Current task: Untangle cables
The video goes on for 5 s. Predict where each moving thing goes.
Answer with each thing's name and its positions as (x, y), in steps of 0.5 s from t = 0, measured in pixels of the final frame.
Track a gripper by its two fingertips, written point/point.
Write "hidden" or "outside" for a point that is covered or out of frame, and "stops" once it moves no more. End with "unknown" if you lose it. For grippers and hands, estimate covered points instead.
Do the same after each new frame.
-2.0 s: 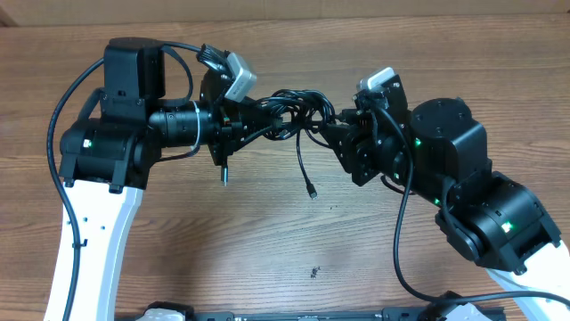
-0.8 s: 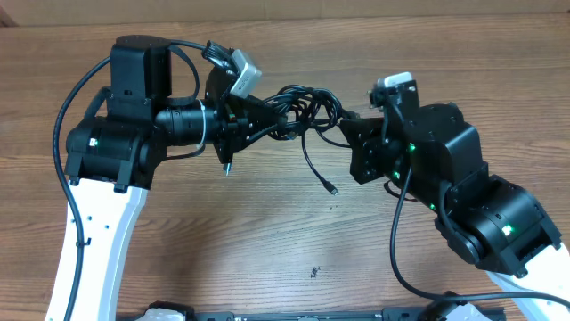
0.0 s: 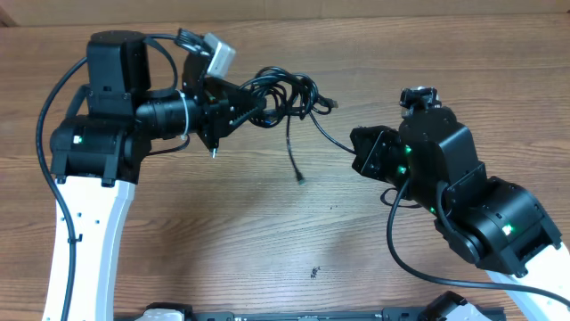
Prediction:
tangled black cable bundle: (285, 100) (276, 95) (286, 120) (298, 136) (308, 142) (314, 128) (312, 102) (305, 106) (297, 118) (289, 129) (297, 113)
robot's left gripper: (260, 99)/(261, 99) (255, 97)/(256, 98) (261, 115)/(262, 116) (286, 139)/(286, 141) (289, 135)/(292, 148) (251, 106)/(273, 147) (245, 110)/(265, 151) (258, 97)/(266, 151) (268, 98)/(272, 156) (274, 120)/(275, 132) (272, 99)/(277, 157)
robot's right gripper: (357, 136)/(357, 136) (342, 122)/(367, 122) (315, 132)/(354, 107) (296, 155)/(330, 114) (313, 135)/(314, 134) (327, 117)/(328, 116) (329, 88)/(330, 88) (307, 110)/(308, 109) (292, 125)/(293, 124) (290, 127)/(290, 127) (304, 98)/(304, 97)

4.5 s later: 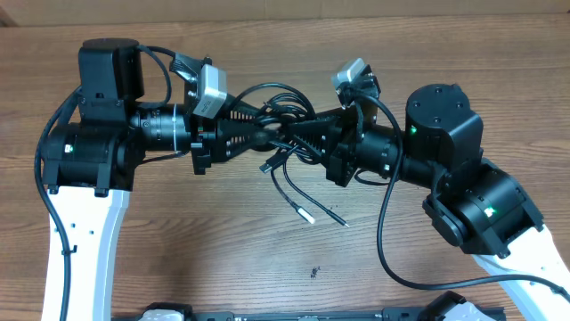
tangled black cable bundle: (289, 129) (297, 113) (306, 97) (308, 99) (308, 106) (304, 108) (304, 114) (296, 115) (292, 109) (288, 102) (288, 91)
robot's left gripper: (274, 120)/(275, 132) (272, 99)/(277, 157) (271, 101)/(277, 157) (307, 97)/(320, 156) (307, 91)/(317, 112) (309, 101)/(310, 104) (299, 109)/(300, 112) (279, 105)/(280, 107) (275, 106)/(276, 108) (278, 95)/(279, 97) (272, 85)/(274, 86)
robot's right gripper: (290, 127)/(290, 127) (304, 98)/(304, 97) (316, 86)/(317, 86) (317, 94)/(318, 93) (319, 104)/(319, 104) (315, 109)/(329, 103) (313, 116)/(362, 89) (336, 125)/(372, 105) (336, 129)/(367, 113) (318, 142)/(344, 123) (312, 148)/(337, 127)

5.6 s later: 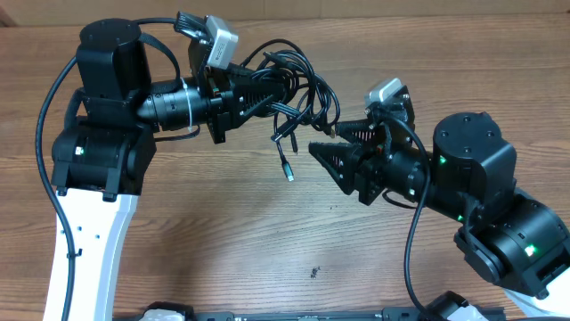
tangled black cable bundle: (293, 90) (301, 97) (298, 96) (291, 96) (283, 96) (286, 98) (278, 95) (262, 88) (263, 88) (276, 97) (265, 93)
robot's left gripper: (278, 85)/(279, 86) (288, 96)/(289, 98) (280, 87)/(281, 88) (239, 66)/(240, 65) (262, 86)/(263, 86) (274, 97)/(275, 97) (259, 86)/(261, 85) (247, 83)/(248, 82) (244, 82)/(245, 81) (273, 101)/(274, 101) (243, 87)/(244, 86)
robot's right gripper: (313, 146)/(334, 128) (321, 133)/(323, 131) (322, 138)/(322, 138) (318, 139)/(319, 138) (315, 133)/(342, 111) (317, 111)/(322, 107) (319, 114)/(319, 114) (335, 127)/(335, 127) (324, 130)/(353, 107) (324, 111)/(325, 110) (342, 126)/(342, 126)

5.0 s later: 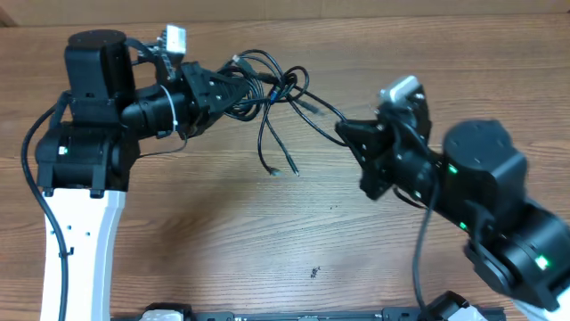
tangled black cable bundle: (265, 93) (260, 92) (258, 98) (274, 120) (291, 138) (293, 140) (294, 140) (290, 139) (289, 142) (287, 138) (289, 136)
robot's left gripper: (243, 87)/(244, 86) (233, 87)/(234, 85) (229, 85)/(231, 85) (253, 102)/(254, 104) (279, 117)/(279, 120) (281, 128)/(281, 131) (280, 127)/(280, 130) (260, 116)/(260, 118) (260, 117)/(260, 120) (260, 118)/(260, 121) (259, 110)/(259, 112)
robot's right gripper: (342, 126)/(342, 126) (358, 144)/(360, 143) (351, 153)/(373, 136) (342, 156)/(368, 133) (312, 153)/(339, 133) (330, 141)/(334, 139) (339, 132)/(341, 131) (403, 140)/(417, 141) (355, 145)/(384, 131) (341, 151)/(384, 118) (344, 147)/(388, 115)

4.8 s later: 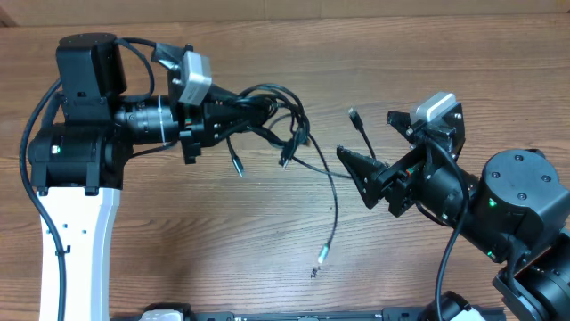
tangled black cable bundle: (285, 131) (294, 144) (303, 158) (307, 162) (306, 151) (307, 148) (311, 153) stops
robot's left gripper: (258, 108)/(258, 110) (266, 124)/(266, 126) (289, 137)/(289, 140) (287, 123)/(288, 126) (283, 115)/(284, 117) (286, 121)/(287, 124) (285, 122)/(285, 124) (286, 125)/(286, 127) (283, 118)/(283, 121) (283, 117)/(283, 119) (286, 124)/(286, 126)
robot's right gripper: (342, 149)/(386, 117) (353, 129)/(403, 96) (321, 142)/(361, 103) (319, 151)/(354, 112) (316, 164)/(347, 126) (326, 151)/(356, 122) (352, 122)/(390, 105) (333, 139)/(368, 114) (330, 142)/(365, 116) stops

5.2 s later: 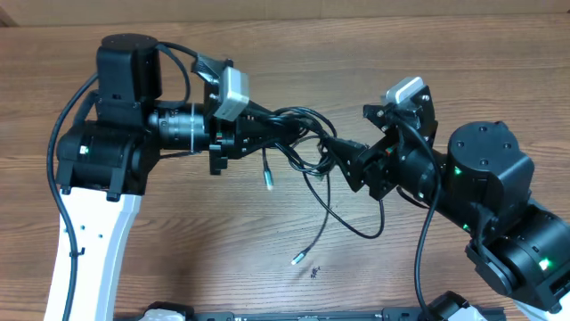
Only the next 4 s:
tangled black cable bundle: (310, 154) (314, 148) (317, 143) (322, 141) (322, 147) (320, 139) (322, 136) (328, 132) (323, 127)
robot's left gripper: (290, 128)/(291, 130) (307, 139)/(307, 142) (292, 108)/(293, 110) (301, 118)/(301, 120) (303, 122)/(304, 123) (300, 117)/(300, 119) (303, 114)/(303, 116) (311, 124)/(311, 126) (301, 121)/(301, 122)
robot's right gripper: (327, 138)/(362, 111) (325, 138)/(360, 111) (326, 142)/(360, 116) (345, 124)/(385, 104) (335, 125)/(374, 104) (325, 134)/(361, 110) (327, 135)/(363, 113) (345, 133)/(386, 120) (351, 134)/(392, 127)

